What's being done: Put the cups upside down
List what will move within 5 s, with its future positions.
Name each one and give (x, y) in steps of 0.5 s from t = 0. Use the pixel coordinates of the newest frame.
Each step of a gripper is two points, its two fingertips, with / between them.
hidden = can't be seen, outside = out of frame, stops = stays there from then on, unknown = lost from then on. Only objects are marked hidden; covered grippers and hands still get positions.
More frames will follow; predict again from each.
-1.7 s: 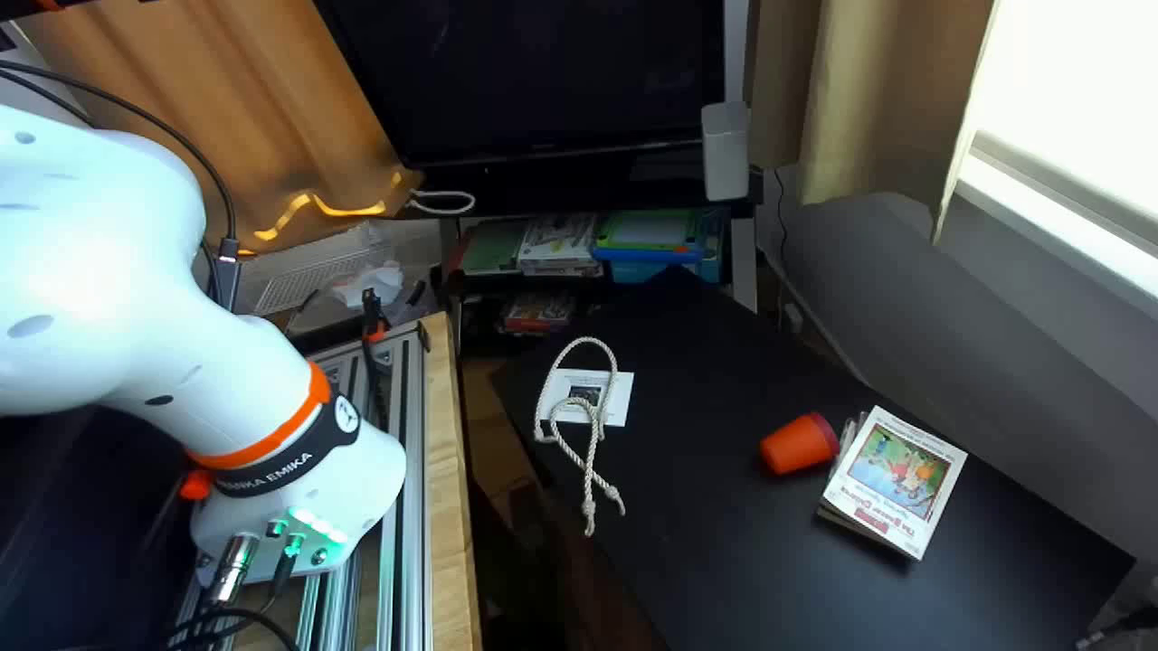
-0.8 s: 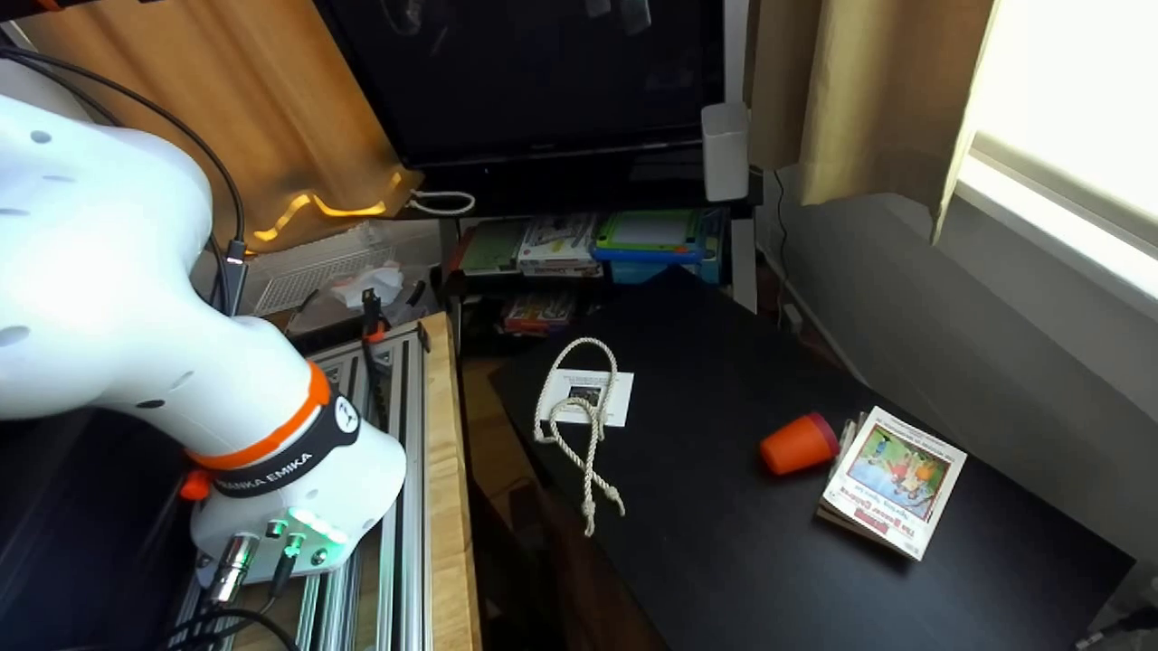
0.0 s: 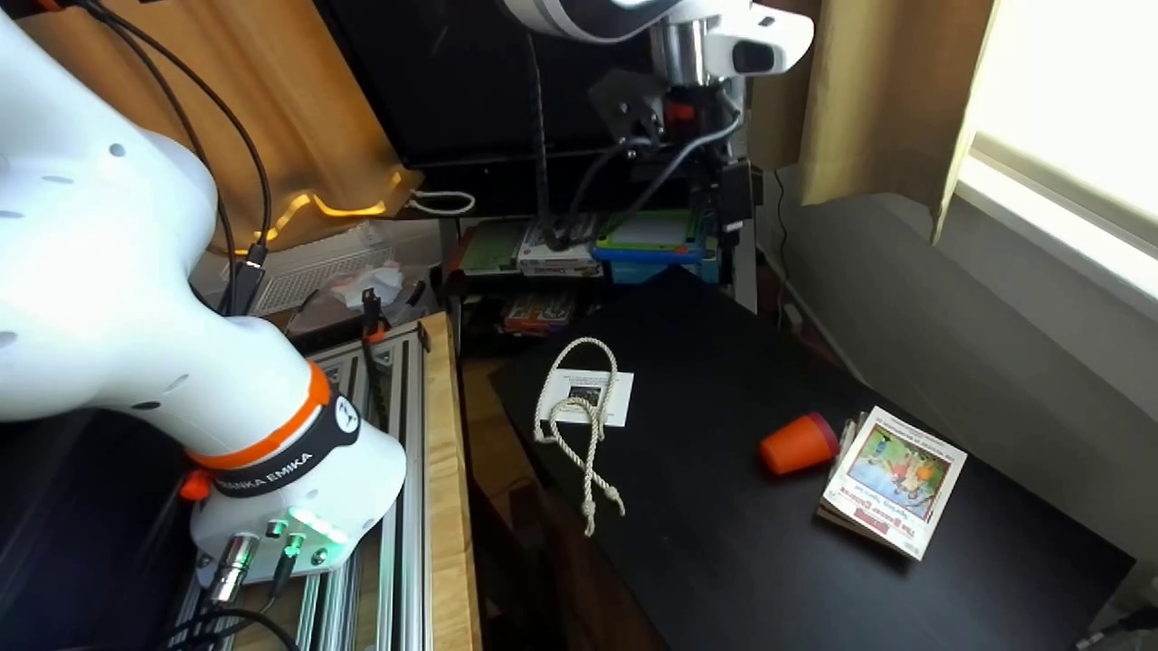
gripper: (731, 243)/(702, 208) (737, 275)/(710, 238) (741, 297)/(714, 258) (746, 374)/(719, 331) (751, 421)/(725, 376) (783, 445)/(756, 399) (791, 456)/(767, 411) (799, 458)/(774, 415) (811, 458)/(783, 416) stops

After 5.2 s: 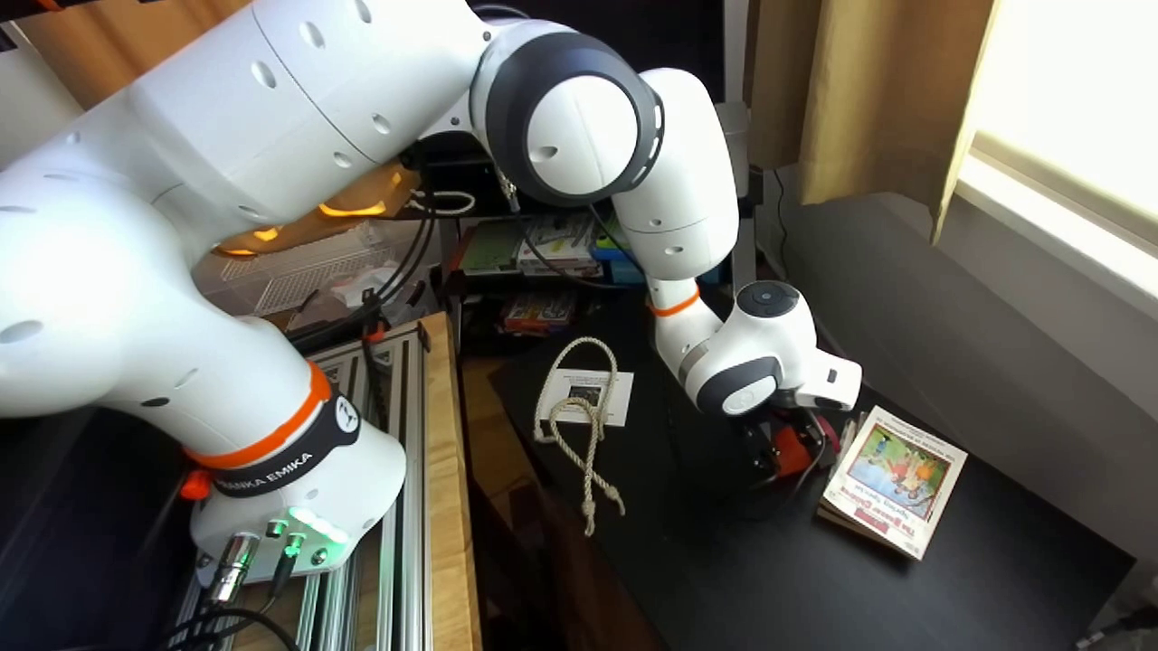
orange plastic cup: (800, 445) (798, 442) (779, 440) (754, 436) (733, 431) (712, 426) (697, 424) (685, 422) (680, 429) (682, 440) (689, 451)
gripper: (819, 461)/(790, 422) (817, 461)/(792, 426) (799, 460)/(780, 422) (756, 464)/(747, 423) (708, 453)/(710, 412) (702, 450)/(707, 409) (683, 446)/(694, 408) (663, 444)/(681, 410) (660, 453)/(681, 422) (666, 462)/(688, 432) (670, 469)/(692, 438)

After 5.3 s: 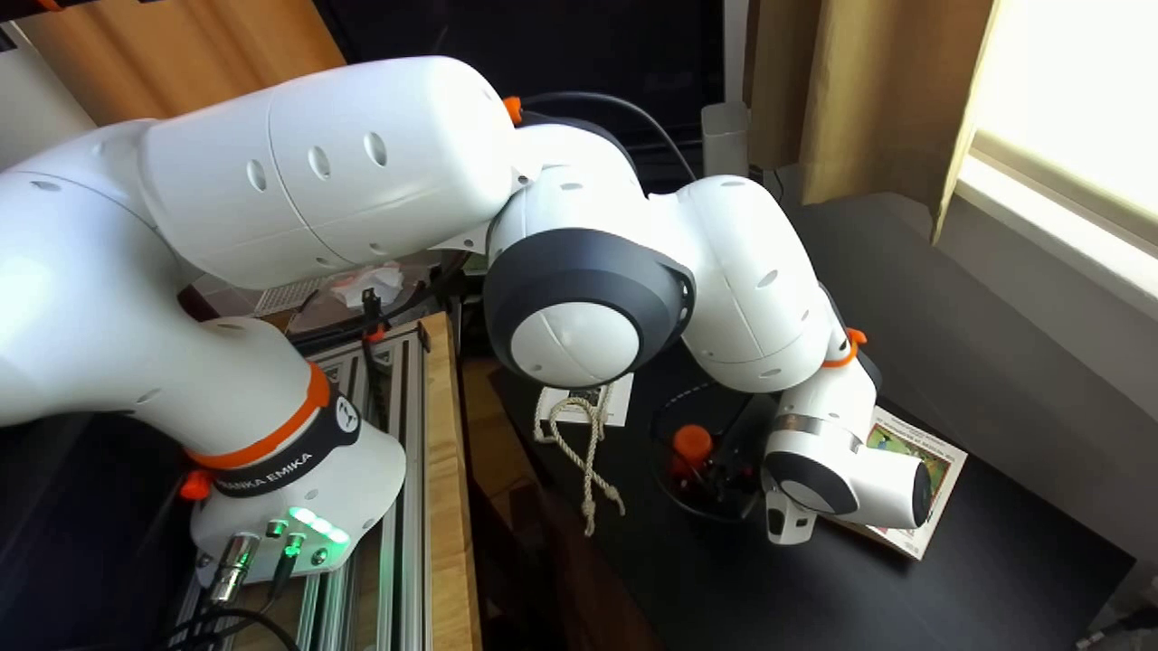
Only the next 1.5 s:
gripper: (676, 481)/(703, 444) (708, 492)/(729, 451) (767, 481)/(771, 433) (807, 433)/(798, 382)

